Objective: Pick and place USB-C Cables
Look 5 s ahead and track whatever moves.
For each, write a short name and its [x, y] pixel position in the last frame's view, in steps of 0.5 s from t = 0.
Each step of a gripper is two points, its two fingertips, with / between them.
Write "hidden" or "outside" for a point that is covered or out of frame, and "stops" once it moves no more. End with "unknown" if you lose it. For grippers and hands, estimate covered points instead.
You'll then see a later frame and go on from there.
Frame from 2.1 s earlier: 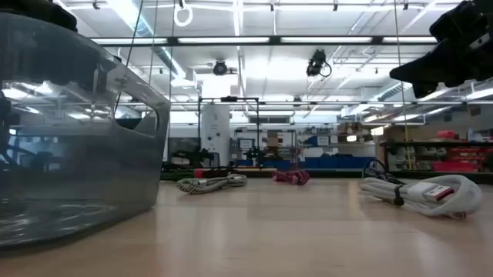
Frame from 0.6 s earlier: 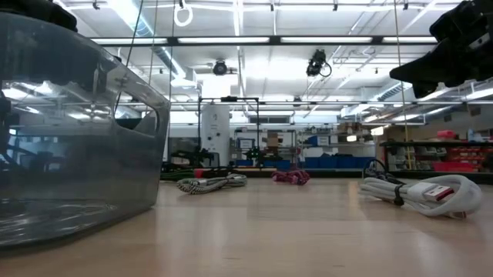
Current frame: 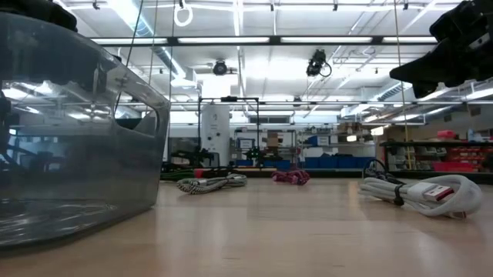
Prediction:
robot's left gripper: [121, 62]/[120, 61] [122, 44]/[122, 43] [125, 43]/[125, 42] [122, 20]/[121, 19] [127, 15]/[122, 4] outside [141, 0]/outside [152, 29]/[158, 24] [152, 33]/[158, 29] [150, 37]/[156, 33] [149, 37]/[156, 33]
robot's right gripper: [391, 75]/[390, 76] [391, 75]/[390, 76] [388, 49]/[387, 51] [386, 28]/[385, 29] [386, 15]/[383, 23] outside outside [383, 56]/[390, 59] [365, 78]/[374, 79] [375, 139]/[391, 141] [353, 158]/[371, 161]

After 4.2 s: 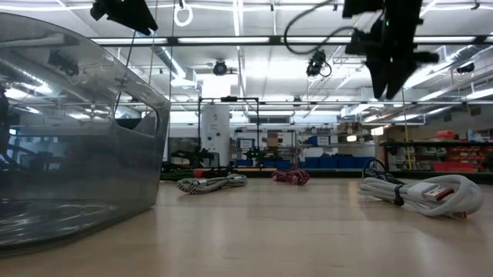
translucent grey plastic bin: [79, 131] [79, 131] [79, 131] [79, 131] [79, 131] [79, 131] [79, 131] [79, 131] [79, 131] [79, 131] [89, 113]
dark purple braided cable: [379, 175] [379, 175] [379, 175] [379, 175] [375, 175] [336, 115] [333, 40] [344, 4] hidden hidden hidden
robot's left gripper: [151, 34]/[158, 30] [150, 37]/[156, 33] [149, 37]/[156, 33] [148, 39]/[155, 34] [147, 39]/[154, 35] [137, 48]/[142, 44] [138, 58]/[139, 56] [110, 95]/[104, 80] [73, 111]/[45, 75] [72, 161]/[38, 150] [55, 192]/[49, 192]
robot's right gripper: [377, 101]/[388, 102] [372, 152]/[391, 155] [357, 167]/[375, 169] [366, 178]/[383, 178] [374, 178]/[378, 177] [346, 150]/[347, 150] [323, 12]/[324, 13] outside outside outside outside

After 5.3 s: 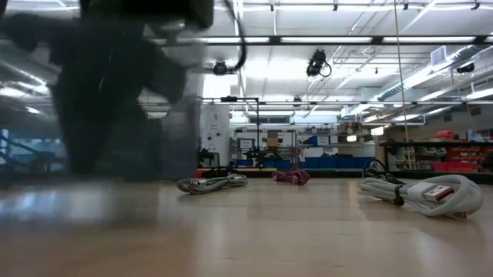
translucent grey plastic bin: [99, 96] [203, 73] [255, 62] [229, 72] [198, 47] [160, 28] [153, 23] [151, 23] [158, 29] [160, 32] [157, 34]
dark purple braided cable: hidden hidden hidden hidden [356, 43] [348, 108] [371, 138] [351, 115] [332, 65] [323, 21] [351, 4]
robot's left gripper: [86, 170]/[85, 170] [243, 79]/[243, 79] [234, 98]/[234, 98] [221, 113]/[221, 113] [182, 64]/[182, 64] [165, 52]/[165, 52] [159, 45]/[159, 44] [155, 44]/[155, 44] [174, 45]/[174, 44] [165, 61]/[165, 61] [154, 64]/[154, 63]
robot's right gripper: outside outside outside outside [342, 60]/[343, 61] [350, 110]/[351, 110] [374, 139]/[375, 140] [354, 115]/[354, 116] [330, 95]/[331, 96] [321, 12]/[321, 14] outside

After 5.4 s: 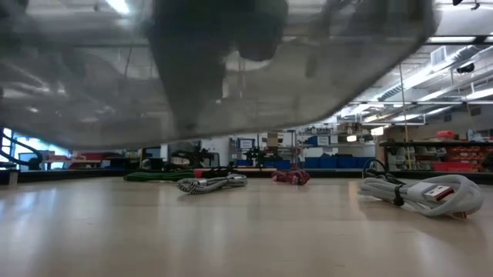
translucent grey plastic bin: [200, 68] [192, 91] [184, 115] [176, 138] stops
dark purple braided cable: hidden hidden hidden [343, 10] [316, 63] [318, 126] [334, 161] [327, 175] [322, 182] stops
robot's left gripper: [180, 131]/[180, 131] [164, 188]/[164, 188] [180, 164]/[177, 161] [214, 30]/[217, 22] [200, 17]/[202, 10] [199, 16]/[201, 9] [199, 16]/[202, 9] [191, 21]/[192, 15] [247, 52]/[248, 46] [285, 121]/[282, 118] [290, 129]/[286, 124]
robot's right gripper: outside outside outside [344, 7]/[344, 10] [336, 76]/[336, 77] [332, 141]/[332, 142] [320, 144]/[321, 152] [293, 50]/[292, 69] outside outside outside

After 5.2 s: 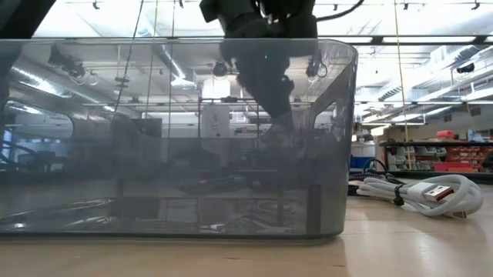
dark purple braided cable: [322, 182] [322, 182] [322, 182] [291, 122] [260, 61] [223, 17] [190, 74] [189, 161] [183, 190] stops
robot's left gripper: [292, 133]/[287, 128] [291, 172]/[284, 172] [288, 189]/[285, 190] [277, 110]/[277, 110] [200, 38]/[198, 35] outside [118, 107]/[114, 102] [162, 153]/[158, 147] [182, 126]/[187, 103] [261, 94]/[278, 79] [227, 109]/[245, 105]

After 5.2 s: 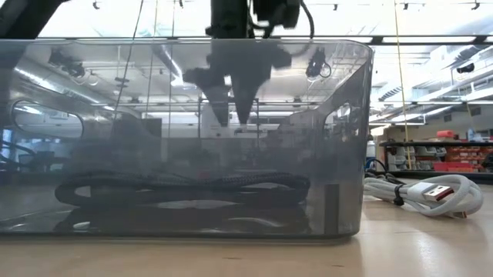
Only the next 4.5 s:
black-and-white braided cable: hidden hidden hidden hidden hidden hidden [230, 114] [217, 28] hidden hidden
robot's left gripper: [224, 127]/[243, 126] [219, 159]/[237, 162] [223, 162]/[243, 163] [203, 191]/[224, 193] [213, 195]/[225, 196] [222, 194]/[224, 195] [240, 133]/[242, 132] [235, 29]/[236, 27] outside outside

